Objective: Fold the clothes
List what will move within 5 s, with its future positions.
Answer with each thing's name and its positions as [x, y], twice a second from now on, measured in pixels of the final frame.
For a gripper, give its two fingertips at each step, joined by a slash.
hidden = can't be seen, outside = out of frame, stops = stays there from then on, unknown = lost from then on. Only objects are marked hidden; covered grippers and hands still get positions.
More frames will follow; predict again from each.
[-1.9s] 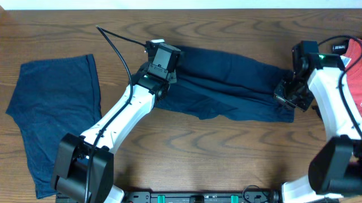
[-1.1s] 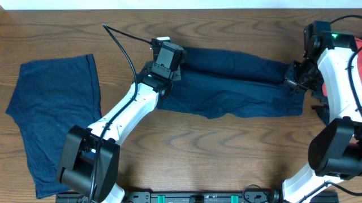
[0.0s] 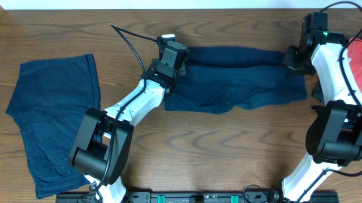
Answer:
dark navy shorts: [232, 78] [232, 78] [232, 77] [232, 77] [232, 77] [232, 77] [232, 77] [232, 77] [232, 77] [205, 74] [195, 73]
robot's left gripper: [170, 57]/[171, 57] [170, 55]/[171, 55] [166, 55]/[174, 54] [152, 57]/[177, 55] [152, 69]/[177, 68] [158, 74]/[178, 70] [160, 85]/[176, 79] [174, 87]/[183, 80] [182, 85]/[183, 85] [154, 82]/[154, 82] [146, 83]/[146, 83]
robot's right gripper: [291, 64]/[298, 67] [264, 46]/[291, 53] [280, 26]/[309, 34] [281, 29]/[313, 37] [273, 53]/[303, 60] [266, 63]/[294, 70] [265, 62]/[293, 69] [265, 62]/[293, 69] [262, 65]/[290, 71] [259, 65]/[287, 71] [255, 67]/[268, 69]

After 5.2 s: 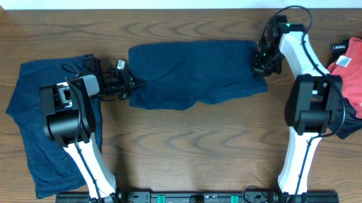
dark navy shorts: [193, 73] [193, 73] [198, 73] [209, 75] [216, 75] [222, 74] [223, 74] [223, 74] [215, 75] [207, 75] [205, 75]
robot's left gripper: [146, 83]/[146, 83] [144, 80]/[145, 80] [164, 64]/[164, 64] [189, 72]/[190, 72] [203, 69]/[203, 69] [227, 62]/[227, 62] [234, 71]/[235, 71] [220, 68]/[220, 68] [201, 58]/[201, 58] [165, 59]/[165, 59] [162, 65]/[163, 65]
robot's right gripper: [255, 75]/[255, 75] [256, 75]/[256, 75] [252, 77]/[252, 77] [252, 78]/[252, 78] [252, 79]/[252, 79] [252, 80]/[252, 80] [253, 81]/[253, 81] stops

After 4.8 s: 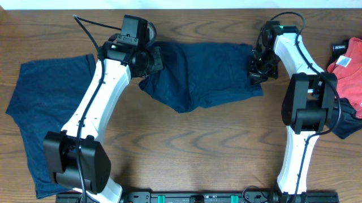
dark navy shorts: [202, 75] [211, 75] [219, 75] [220, 75] [221, 76] [226, 75] [231, 75] [231, 76] [240, 76] stops
robot's left gripper: [158, 64]/[159, 64] [184, 66]/[185, 66] [220, 65]/[221, 66] [229, 74]/[234, 75] [228, 71]/[237, 73] [235, 67]/[244, 69] [237, 76]/[246, 78] [236, 73]/[259, 80] [259, 51]/[283, 61] [248, 53]/[272, 61] [185, 54]/[201, 52]
robot's right gripper: [253, 83]/[253, 83] [253, 84]/[253, 84] [253, 84]/[253, 84] [253, 84]/[253, 84] [253, 84]/[253, 84] [258, 84]/[258, 84] [270, 68]/[275, 69] [287, 36]/[299, 38] [287, 37]/[299, 39] [290, 37]/[302, 39] [317, 38]/[329, 42]

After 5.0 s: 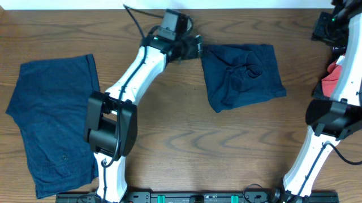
robot's left gripper: [185, 54]/[201, 52] [200, 72]/[201, 72] [228, 86]/[230, 87] [238, 79]/[239, 80] [236, 69]/[238, 69] [257, 112]/[260, 113] [245, 92]/[246, 92] [242, 81]/[243, 81] [232, 82]/[233, 82] [221, 47]/[224, 48] [217, 58]/[218, 58]
robot's right gripper: [317, 38]/[329, 42] [320, 40]/[327, 43] [298, 38]/[304, 39] [296, 38]/[303, 39] [296, 38]/[303, 39] [296, 38]/[303, 39] [296, 38]/[303, 39] [296, 38]/[303, 39] [296, 38]/[303, 39] [291, 37]/[300, 39] [284, 37]/[297, 39]

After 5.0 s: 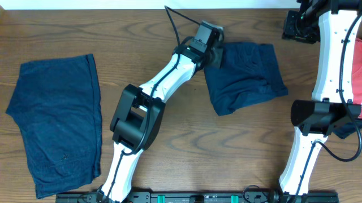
robot's left gripper: [217, 58]/[218, 58] [232, 73]/[234, 73] [230, 53]/[238, 55] [221, 46]/[239, 50] [191, 50]/[214, 52] [171, 45]/[195, 44] [167, 52]/[192, 51] [206, 52]/[229, 55] [205, 56]/[229, 58] [203, 63]/[225, 64] [180, 60]/[202, 58]
robot's right gripper: [284, 37]/[297, 39] [284, 36]/[295, 39] [268, 37]/[280, 39] [262, 38]/[272, 39] [256, 62]/[265, 63] [247, 89]/[247, 89] [243, 109]/[243, 109] [242, 110]/[242, 110] [243, 107]/[243, 107] [242, 90]/[245, 91] [249, 63]/[273, 69]

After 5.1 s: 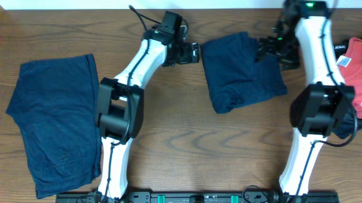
dark navy shorts: [242, 72] [242, 72] [242, 72] [234, 70] [226, 69] [227, 69] [224, 69] [225, 69] [222, 68] [228, 52] [267, 29]
robot's left gripper: [176, 60]/[198, 57] [159, 64]/[181, 58] [159, 66]/[181, 61] [161, 66]/[183, 62] [174, 69]/[197, 67] [189, 78]/[200, 78] [192, 78]/[194, 78] [197, 81]/[200, 81] [190, 79]/[212, 80] [174, 71]/[196, 69] [167, 70]/[189, 67]
robot's right gripper: [258, 61]/[283, 69] [277, 65]/[300, 75] [260, 71]/[276, 80] [251, 74]/[265, 80] [244, 75]/[258, 81] [244, 76]/[258, 82] [242, 76]/[255, 82] [236, 78]/[239, 78] [236, 76]/[237, 76] [246, 57]/[246, 57] [279, 24]/[279, 24]

